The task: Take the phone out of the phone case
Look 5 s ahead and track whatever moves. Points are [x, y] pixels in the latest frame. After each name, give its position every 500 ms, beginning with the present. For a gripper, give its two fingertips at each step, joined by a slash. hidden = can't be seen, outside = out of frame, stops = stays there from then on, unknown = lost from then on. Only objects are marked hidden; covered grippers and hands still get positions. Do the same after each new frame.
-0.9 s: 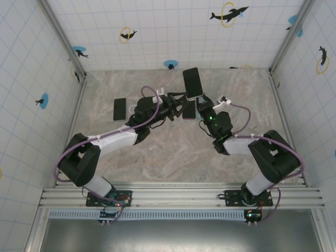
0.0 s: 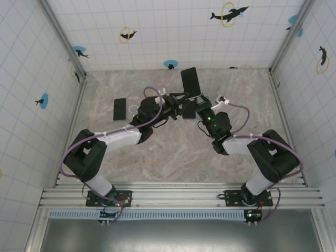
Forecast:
black smartphone: [191, 82] [190, 82] [191, 80] [191, 82] [205, 91] [219, 99] [221, 101] [223, 102] [221, 104] stops
clear phone case with white ring: [191, 83] [191, 83] [191, 82] [209, 91] [226, 93] [243, 96] [243, 101] [243, 104] [240, 107] [239, 110] [238, 112]
robot's left gripper: [189, 100]/[189, 94] [187, 94]/[186, 90] [188, 87]/[188, 86] [189, 89]/[189, 88] [202, 101]/[202, 100] [217, 104]/[217, 103] [220, 110]/[221, 109] [221, 108]/[222, 107] [219, 110]/[220, 108] [216, 112]/[220, 108] [215, 110]/[221, 105]
robot's right gripper: [196, 92]/[196, 93] [195, 93]/[195, 93] [195, 92]/[195, 92] [212, 98]/[212, 99] [237, 96]/[238, 97] [246, 102]/[246, 103] [247, 105]/[247, 106] [246, 109]/[246, 110] [243, 113]/[244, 114] [242, 114]/[243, 115] [241, 116]/[242, 117]

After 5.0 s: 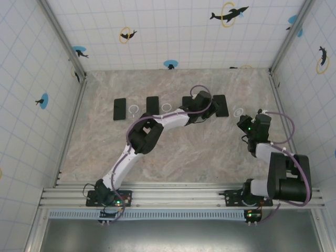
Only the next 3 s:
clear phone case with white ring: [238, 112] [237, 106] [235, 104] [235, 106] stops
robot's left gripper: [215, 110]/[221, 106] [214, 99]/[222, 95] [202, 98]/[210, 93] [203, 99]/[211, 93] [193, 99]/[203, 94] [157, 103]/[169, 102] [115, 133]/[131, 131]
robot's right gripper: [241, 116]/[242, 117] [240, 109]/[241, 110] [238, 106]/[239, 108] [238, 108]/[241, 111] [238, 100]/[246, 104] [219, 109]/[234, 109] [232, 129]/[249, 132]

